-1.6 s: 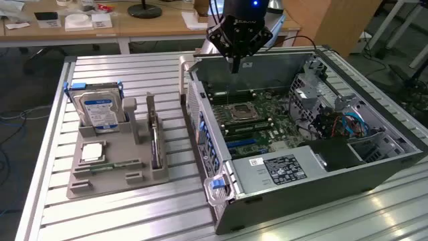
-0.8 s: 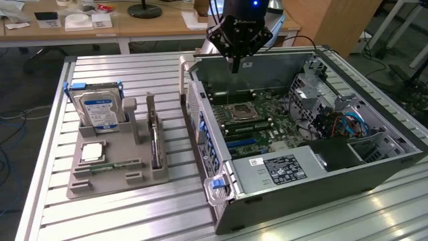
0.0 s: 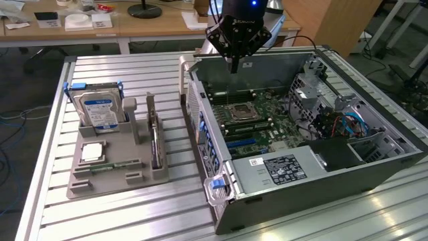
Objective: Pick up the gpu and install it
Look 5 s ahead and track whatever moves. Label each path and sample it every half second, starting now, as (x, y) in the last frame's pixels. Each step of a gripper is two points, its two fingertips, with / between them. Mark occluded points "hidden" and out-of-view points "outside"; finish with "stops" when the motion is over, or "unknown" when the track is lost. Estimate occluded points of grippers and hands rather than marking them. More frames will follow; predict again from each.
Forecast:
gripper: (231, 70)/(231, 70) (228, 71)/(228, 71) (224, 71)/(224, 71) (219, 71)/(218, 71) (213, 72)/(212, 72) (207, 72)/(207, 72) (201, 73)/(200, 73) (194, 73)/(194, 73) (188, 73)/(188, 73) (182, 73)/(182, 73) (176, 74)/(176, 74)

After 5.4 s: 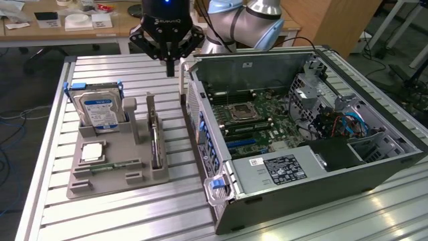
gripper: (171, 74)/(171, 74) (166, 74)/(166, 74) (163, 75)/(163, 75) (158, 75)/(158, 75) (154, 76)/(154, 76) (154, 76)/(153, 76) (153, 78)/(152, 78) (151, 81)/(150, 81) (149, 85)/(148, 85) (148, 89)/(148, 89) (148, 92)/(148, 92)

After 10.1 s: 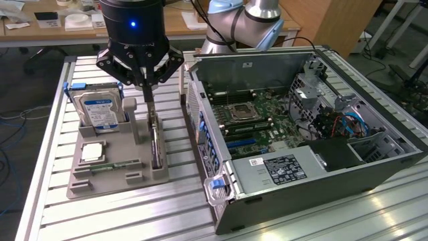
gripper: (149, 99)/(149, 99) (149, 99)/(149, 99) (153, 99)/(145, 99) (158, 98)/(140, 99) (158, 98)/(140, 100) (158, 102)/(140, 103) (159, 104)/(141, 105) (159, 104)/(141, 106) (159, 108)/(141, 109) (159, 111)/(142, 112) (160, 113)/(142, 114)

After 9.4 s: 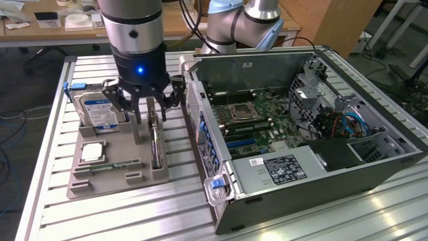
gripper: (163, 118)/(141, 120) (163, 120)/(141, 122) (162, 120)/(140, 122) (162, 120)/(140, 122) (163, 122)/(141, 124) (163, 125)/(142, 127) (163, 128)/(142, 130) (163, 129)/(142, 131) (163, 130)/(143, 132) (164, 133)/(143, 135) (164, 134)/(143, 136)

